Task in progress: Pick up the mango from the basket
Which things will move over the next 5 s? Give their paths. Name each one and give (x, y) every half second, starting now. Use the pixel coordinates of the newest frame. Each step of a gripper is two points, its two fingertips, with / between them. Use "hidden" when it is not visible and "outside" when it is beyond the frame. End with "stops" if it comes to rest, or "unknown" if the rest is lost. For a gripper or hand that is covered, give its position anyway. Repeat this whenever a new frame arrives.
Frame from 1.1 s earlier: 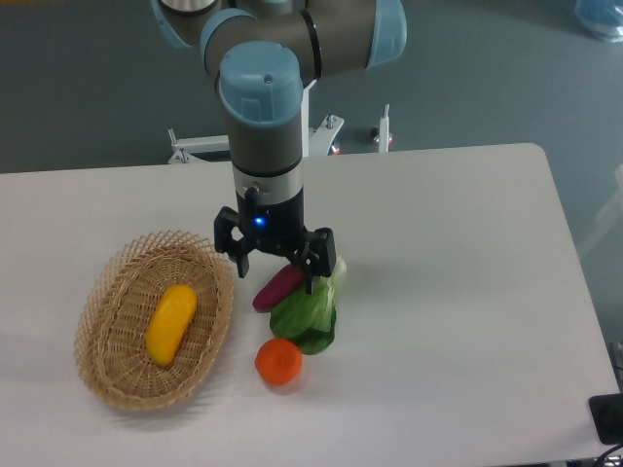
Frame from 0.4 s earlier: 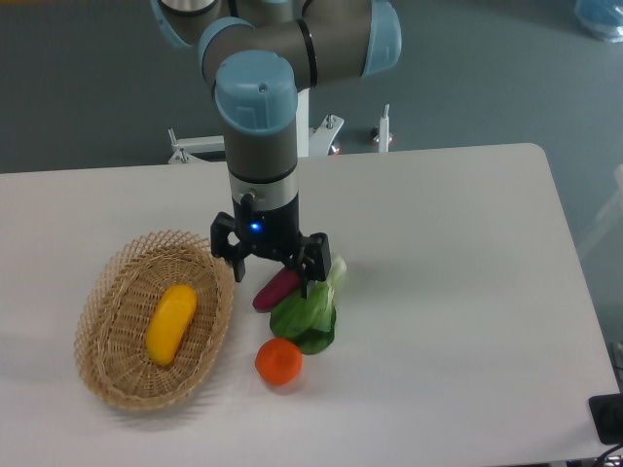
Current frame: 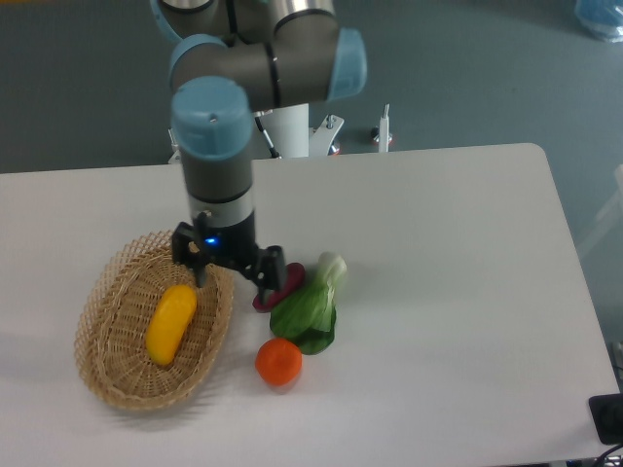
yellow mango: (171, 324) (171, 324) (171, 324) (171, 324) (171, 324) (171, 324) (171, 324) (175, 326) (239, 301) (312, 270) (352, 240)
gripper: (266, 298)/(208, 283) (203, 295)/(151, 278) (190, 310)/(142, 293) (196, 315)/(148, 299) (195, 319)/(152, 305) (192, 320)/(156, 308) (189, 319)/(158, 309) (192, 317)/(159, 306) (263, 299)/(228, 288) (347, 257)/(312, 245) (386, 230)/(350, 216)

